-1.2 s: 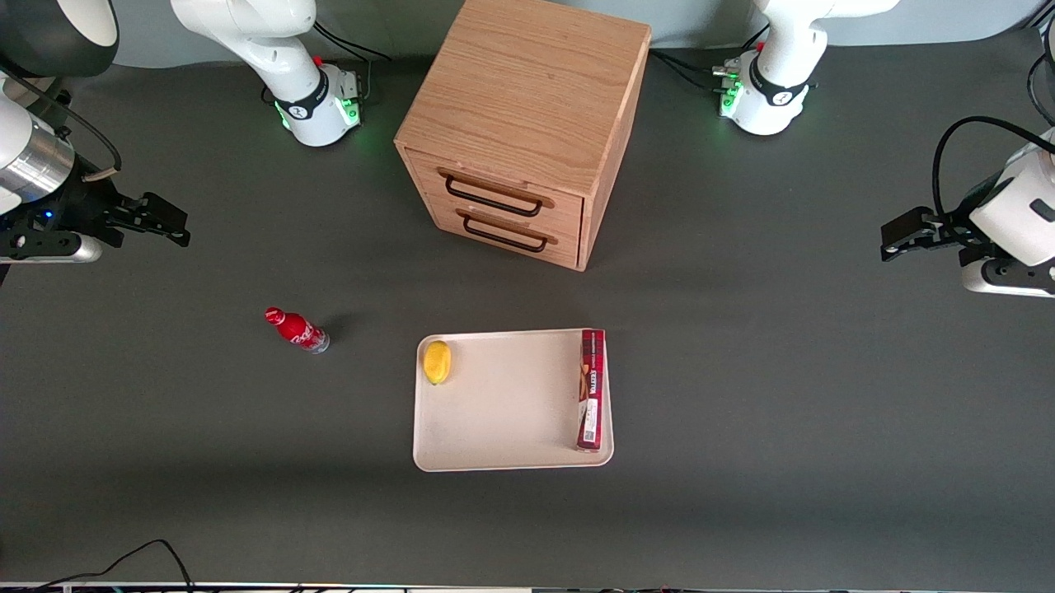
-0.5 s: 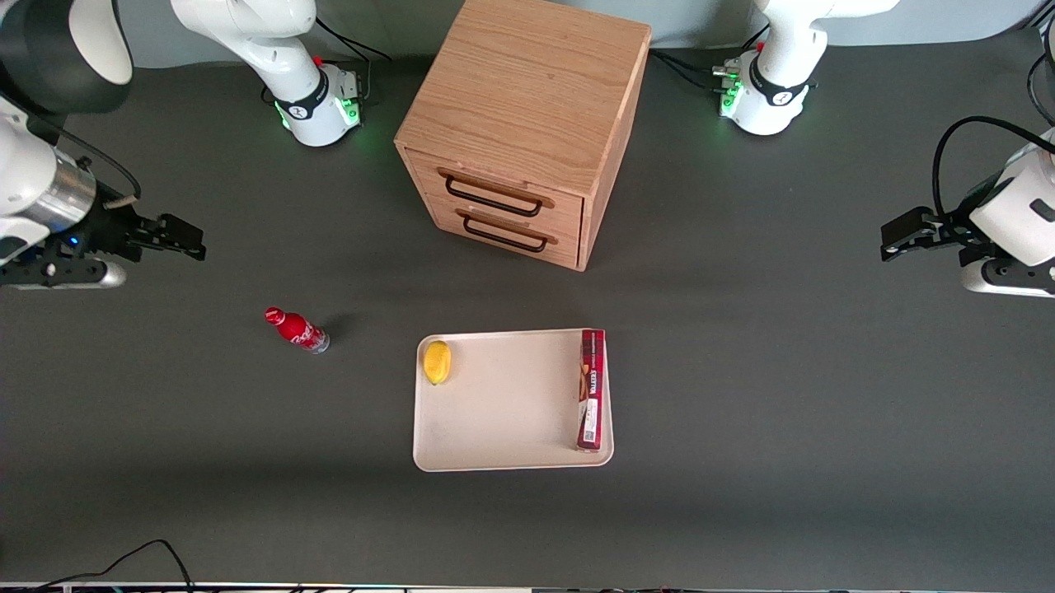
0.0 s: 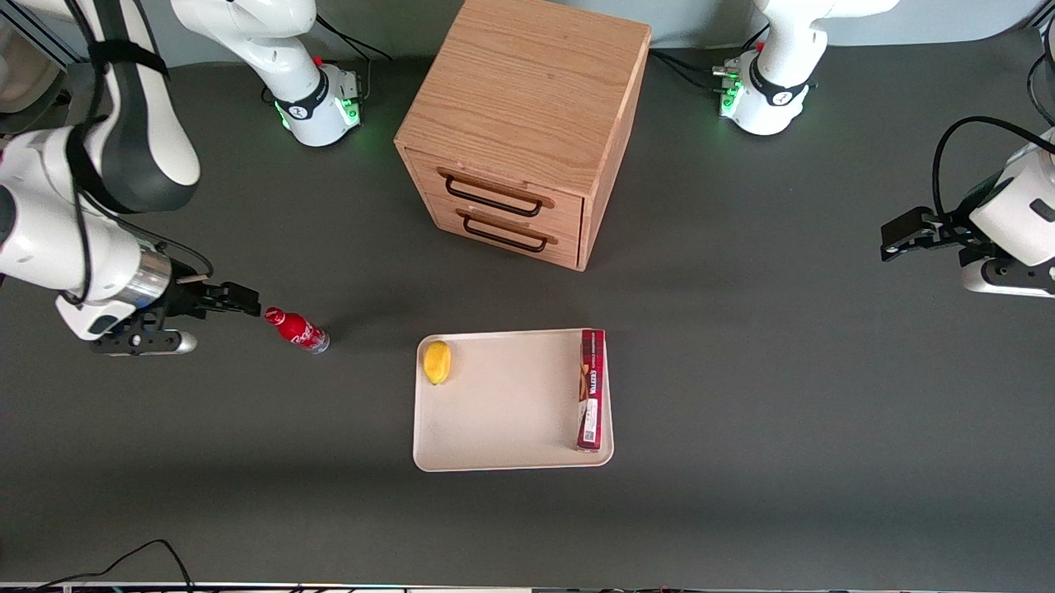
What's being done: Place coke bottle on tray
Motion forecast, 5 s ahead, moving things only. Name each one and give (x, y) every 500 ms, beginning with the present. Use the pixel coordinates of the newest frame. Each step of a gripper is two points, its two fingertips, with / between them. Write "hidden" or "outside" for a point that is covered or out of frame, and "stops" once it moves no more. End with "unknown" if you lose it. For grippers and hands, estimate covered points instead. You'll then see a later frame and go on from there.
red coke bottle: (298, 331) (298, 331) (298, 331) (288, 329) (265, 323) (245, 316) (244, 315) (366, 387) (430, 432) (433, 441) (433, 448)
gripper: (207, 313)/(257, 311) (247, 318)/(293, 315) (257, 316)/(296, 313) (268, 316)/(284, 315) (234, 306)/(250, 306) (164, 264)/(184, 263) (204, 299)/(224, 301) (344, 369)/(362, 373) (413, 410)/(430, 414) (422, 417)/(438, 421) (397, 411)/(445, 424)

